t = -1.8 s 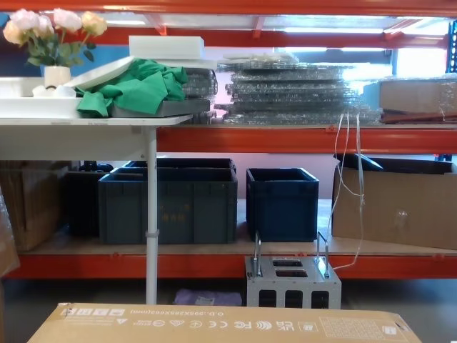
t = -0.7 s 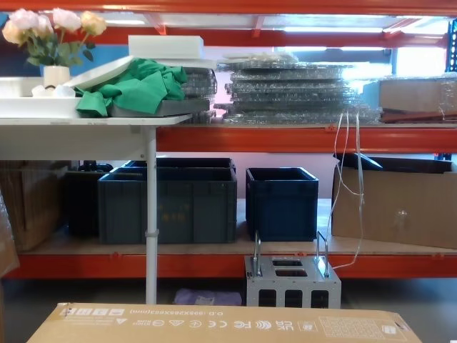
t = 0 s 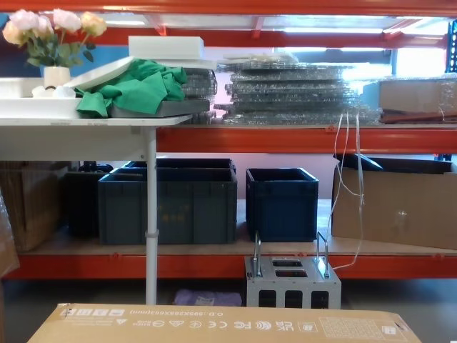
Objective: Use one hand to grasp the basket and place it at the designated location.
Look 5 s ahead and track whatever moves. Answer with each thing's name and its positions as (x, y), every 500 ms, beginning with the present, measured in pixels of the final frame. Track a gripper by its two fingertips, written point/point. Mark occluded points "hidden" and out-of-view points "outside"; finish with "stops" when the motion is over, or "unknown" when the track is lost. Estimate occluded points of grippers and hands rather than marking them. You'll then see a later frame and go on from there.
clear plastic basket with red bar handle: hidden hidden hidden (451, 214) (441, 220) (428, 225) (418, 229) (408, 235) (399, 243) (387, 253) (368, 270)

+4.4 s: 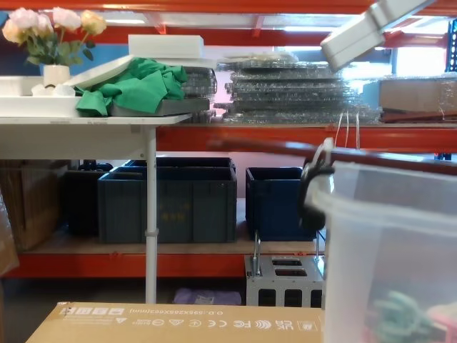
clear plastic basket with red bar handle: (391, 250) (372, 266) (352, 282) (332, 299) (326, 304) (320, 310) (314, 316) (314, 319) (314, 323) (314, 326) (314, 328)
black two-finger gripper: outside outside outside (396, 320)/(401, 327) (389, 328)/(395, 333) (383, 335)/(388, 338) (376, 342)/(382, 342) (374, 342)/(381, 342) (373, 342)/(380, 342) (371, 342)/(378, 342) (369, 342)/(376, 342)

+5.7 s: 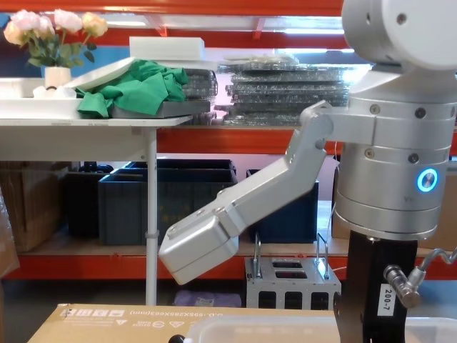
black two-finger gripper: (361, 342)/(368, 342) (358, 342)/(366, 342) (356, 342)/(367, 342) (353, 342)/(371, 342) (349, 342)/(374, 342) (347, 339)/(377, 342) (348, 322)/(378, 342) (349, 304)/(378, 342) (354, 257)/(376, 316) (361, 215)/(385, 268) (363, 215)/(388, 268)

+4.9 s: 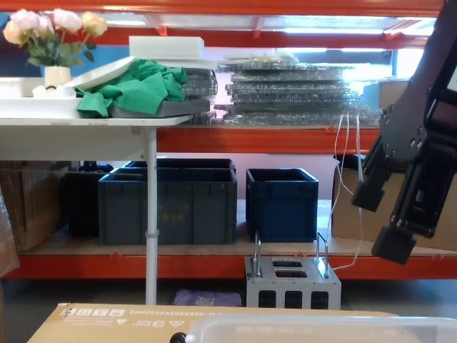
black two-finger gripper: (363, 208)/(388, 261) (361, 243)/(385, 298) (358, 278)/(381, 336) (352, 306)/(382, 342) (346, 333)/(385, 342) (354, 337)/(390, 342) (362, 340)/(395, 342) (369, 342)/(398, 342) (376, 342)/(392, 342) (376, 342)/(385, 342) (375, 342)/(382, 342)

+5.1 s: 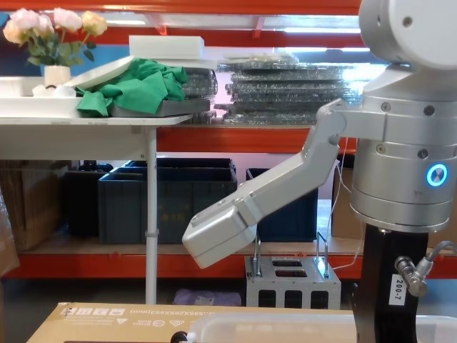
clear plastic basket with red bar handle: (323, 330) (311, 300) (314, 280) (352, 252) (385, 241) (403, 229) (433, 219) (451, 225) hidden hidden hidden
black two-finger gripper: (375, 342)/(382, 342) (374, 334)/(378, 340) (376, 294)/(379, 300) (427, 224)/(432, 230) outside outside outside outside outside outside outside

